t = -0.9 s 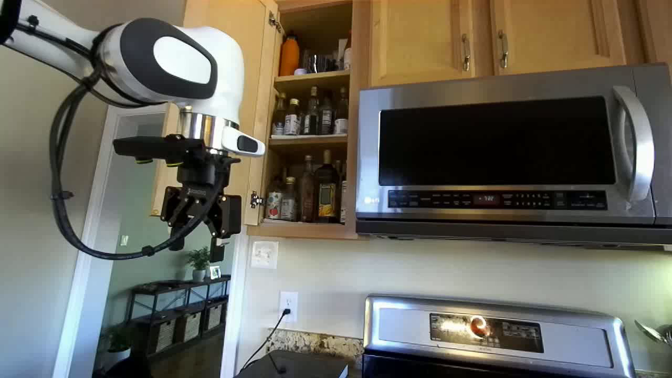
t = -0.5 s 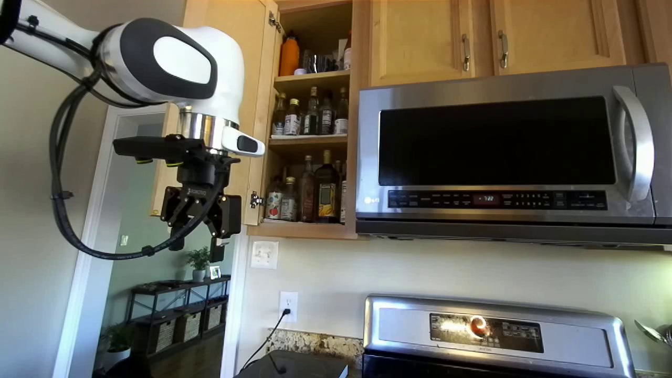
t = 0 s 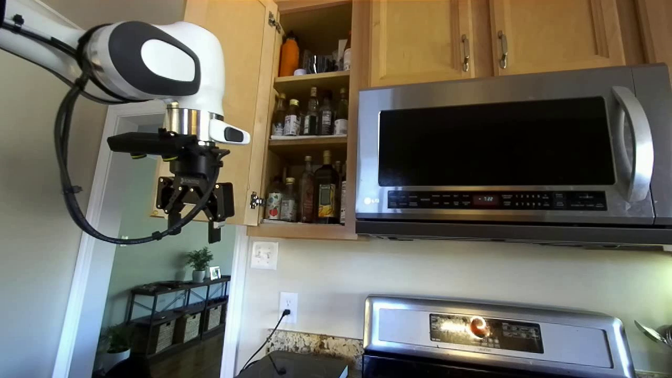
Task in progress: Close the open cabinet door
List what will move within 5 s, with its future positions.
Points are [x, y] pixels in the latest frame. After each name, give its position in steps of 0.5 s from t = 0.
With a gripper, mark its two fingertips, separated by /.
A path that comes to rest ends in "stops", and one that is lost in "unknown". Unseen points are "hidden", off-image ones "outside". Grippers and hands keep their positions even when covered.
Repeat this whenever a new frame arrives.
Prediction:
wooden cabinet door: [218, 107] [218, 107] [218, 107] [218, 107] [226, 106] [235, 106] [248, 105] [266, 105] stops
gripper: [215, 242]/[178, 236] [203, 208]/[167, 204] [184, 187]/[147, 182] [179, 172]/[141, 167] [190, 178]/[155, 174] [205, 173]/[170, 171] [260, 165]/[227, 169] [287, 176]/[251, 186] [241, 198]/[207, 202] [218, 189]/[208, 190] [239, 179]/[237, 179]

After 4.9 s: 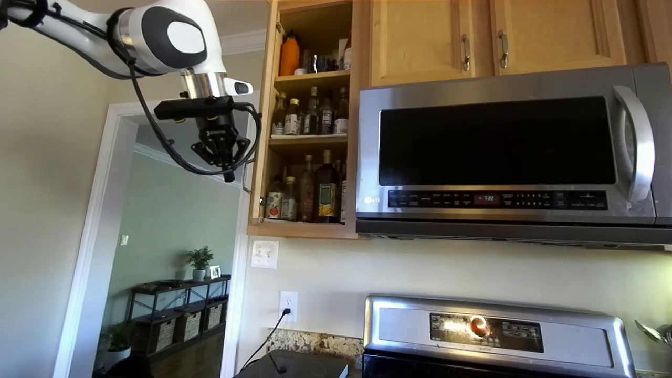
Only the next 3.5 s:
wooden cabinet door: [266, 105] [274, 107] [282, 108] [297, 111] [301, 111] stops
gripper: [232, 181]/[231, 181] [255, 173]/[253, 173] [279, 182]/[278, 182] [301, 191]/[300, 191] [309, 185]/[306, 185] [303, 197]/[284, 198] [274, 234]/[237, 230] [253, 249]/[215, 241]

